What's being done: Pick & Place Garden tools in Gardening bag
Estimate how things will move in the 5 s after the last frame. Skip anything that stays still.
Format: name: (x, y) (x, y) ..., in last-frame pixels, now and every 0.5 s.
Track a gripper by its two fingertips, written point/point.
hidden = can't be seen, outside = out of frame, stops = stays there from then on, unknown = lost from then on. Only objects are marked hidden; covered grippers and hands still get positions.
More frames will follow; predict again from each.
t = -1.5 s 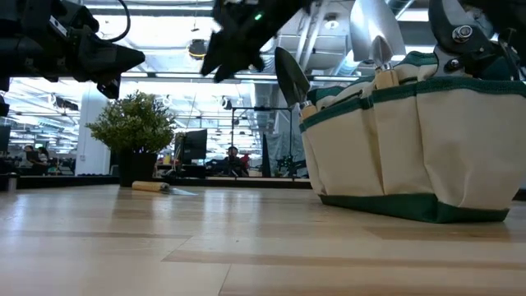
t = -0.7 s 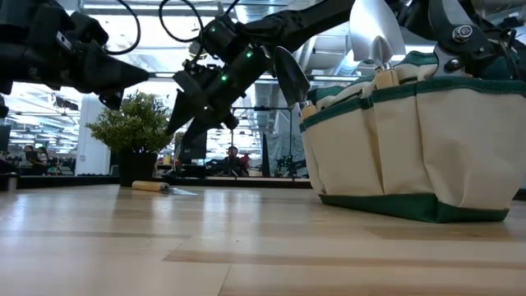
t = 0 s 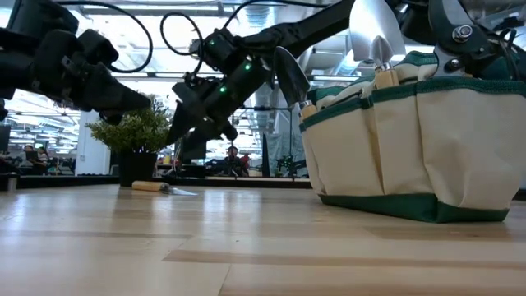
small wooden-handled trowel: (164, 188) (176, 188) (188, 188) (201, 188) (214, 188) (226, 188) stops
right gripper: (167, 145)/(180, 156) (179, 163)/(193, 169) (191, 181)/(205, 182) (201, 187)/(214, 185) (209, 176)/(218, 173) (217, 172)/(222, 169) (228, 182)/(232, 179) (250, 162)/(253, 160) (263, 180)/(267, 177) (265, 189)/(268, 186) (250, 176)/(253, 173)

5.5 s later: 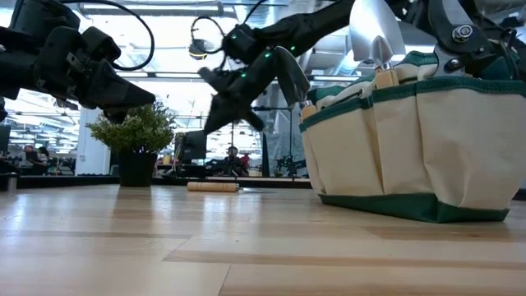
small wooden-handled trowel: (228, 188) (229, 188) (230, 188) (230, 188) (227, 188) (225, 188) (229, 189) (250, 193) (256, 194) stops
left gripper: (156, 98)/(154, 102) (156, 97)/(154, 101) (156, 96)/(154, 100) (157, 94)/(155, 98) (157, 93)/(155, 97) (157, 91)/(155, 95) (157, 90)/(155, 94) stops
right gripper: (205, 134)/(209, 132) (210, 172)/(214, 169) (215, 175)/(219, 172) (211, 159)/(215, 157) (219, 178)/(224, 175) (215, 167)/(219, 164) (213, 175)/(218, 173) (232, 190)/(236, 188) (252, 170)/(263, 171) (246, 179)/(273, 179) (248, 191)/(269, 188)

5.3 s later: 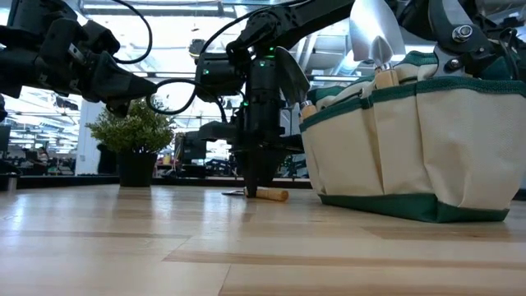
small wooden-handled trowel: (256, 194) (266, 147) (309, 66) (388, 43) (456, 37) (475, 53) (459, 59) (418, 41) (376, 22) (335, 3) (283, 5)
beige and green gardening bag: (415, 141) (415, 141) (415, 141) (415, 141) (415, 141) (415, 141) (415, 141) (379, 141) (343, 140) (307, 140) (307, 140)
black pruning shears: (468, 53) (468, 53) (468, 53) (468, 53) (468, 53) (468, 53) (468, 53) (404, 105) (340, 157) (275, 208) (275, 208)
wide silver trowel: (381, 59) (381, 59) (381, 59) (381, 59) (381, 59) (381, 59) (381, 59) (316, 108) (250, 157) (185, 206) (185, 206)
dark-bladed trowel: (299, 94) (299, 94) (299, 94) (299, 94) (299, 94) (299, 94) (299, 94) (252, 126) (205, 159) (158, 192) (158, 192)
right gripper: (251, 198)/(265, 193) (257, 150)/(265, 146) (299, 69)/(309, 65) (390, 46)/(399, 43) (464, 41)/(473, 37) (485, 60)/(491, 56) (472, 70)/(478, 66) (433, 52)/(439, 47) (394, 34)/(401, 28) (355, 16)/(362, 10) (304, 20)/(303, 11)

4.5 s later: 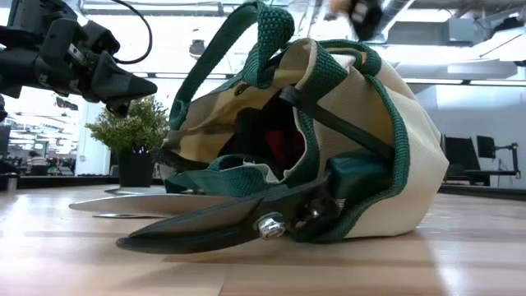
small wooden-handled trowel: (335, 3) (283, 5) (231, 6) (193, 16) (189, 25) (207, 38) (239, 53) (297, 78) (348, 83) (383, 54) (417, 29)
beige and green gardening bag: (307, 140) (307, 140) (307, 140) (307, 140) (309, 141) (330, 144) (365, 149) (379, 155) (415, 160) (442, 154) (461, 145)
black pruning shears: (275, 208) (275, 208) (275, 208) (275, 208) (275, 208) (278, 202) (283, 191) (287, 189) (309, 190) (324, 191) (358, 197)
wide silver trowel: (185, 206) (185, 206) (185, 206) (185, 206) (185, 206) (205, 201) (240, 194) (268, 191) hidden hidden hidden
right gripper: (355, 16)/(362, 10) (304, 20)/(303, 11) (253, 23)/(245, 13) (220, 46)/(212, 35) (213, 65)/(204, 51) (234, 77)/(231, 65) (275, 85)/(280, 79) (328, 96)/(334, 91) (380, 98)/(387, 93) (429, 72)/(436, 67) (478, 52)/(485, 47)

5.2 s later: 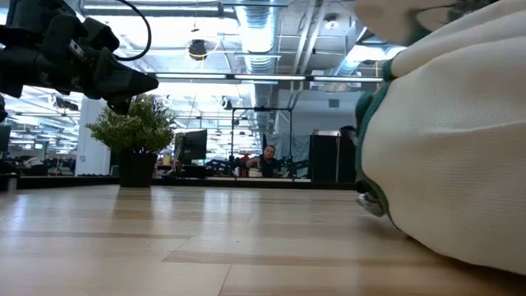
small wooden-handled trowel: (431, 23) (440, 20) (437, 21) (433, 22) (440, 17) (440, 11) (440, 6) (441, 3) hidden hidden hidden
beige and green gardening bag: (467, 141) (468, 141) (468, 141) (468, 141) (468, 141) (469, 141) (470, 140) (471, 140) (473, 139) (476, 139) (478, 139)
black pruning shears: (378, 200) (388, 200) (388, 200) (388, 200) (388, 200) (388, 200) (391, 200) (393, 200) (403, 201) (413, 201) (417, 201)
left gripper: (159, 81)/(157, 86) (159, 80)/(157, 84) (159, 73)/(158, 77) (163, 61)/(162, 65) (188, 78)/(186, 83) (261, 128)/(257, 141) (310, 141)/(304, 156) (356, 145)/(349, 164) (353, 129)/(357, 148) (344, 110)/(360, 130) (358, 93)/(380, 121)
right gripper: (497, 48)/(505, 42) (510, 45)/(517, 39) (507, 46)/(515, 40) (504, 45)/(512, 39) (510, 39)/(517, 34) (511, 33)/(519, 27) outside outside outside outside outside

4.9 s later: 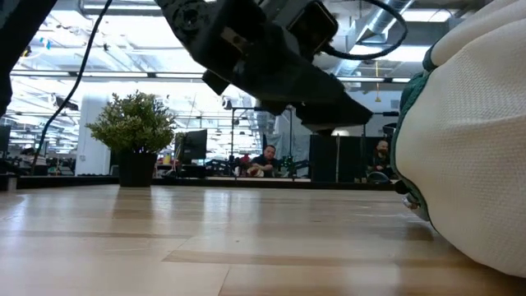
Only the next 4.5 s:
small wooden-handled trowel: hidden hidden hidden hidden hidden hidden hidden (366, 15) (343, 25) (339, 29)
beige and green gardening bag: (478, 139) (479, 139) (481, 138) (481, 137) (477, 139) (460, 137) (436, 127) (414, 130) (403, 132) (397, 130)
left gripper: (344, 87)/(372, 115) (386, 90)/(402, 118) (401, 77)/(417, 107) (429, 87)/(431, 113) (436, 86)/(437, 97) (414, 83)/(416, 90) (378, 75)/(380, 81) (344, 78)/(346, 82) (328, 79)/(331, 82) (327, 76)/(330, 79)
right gripper: outside outside outside outside outside outside outside (423, 37)/(431, 30) (392, 47)/(399, 39) (382, 43)/(390, 36)

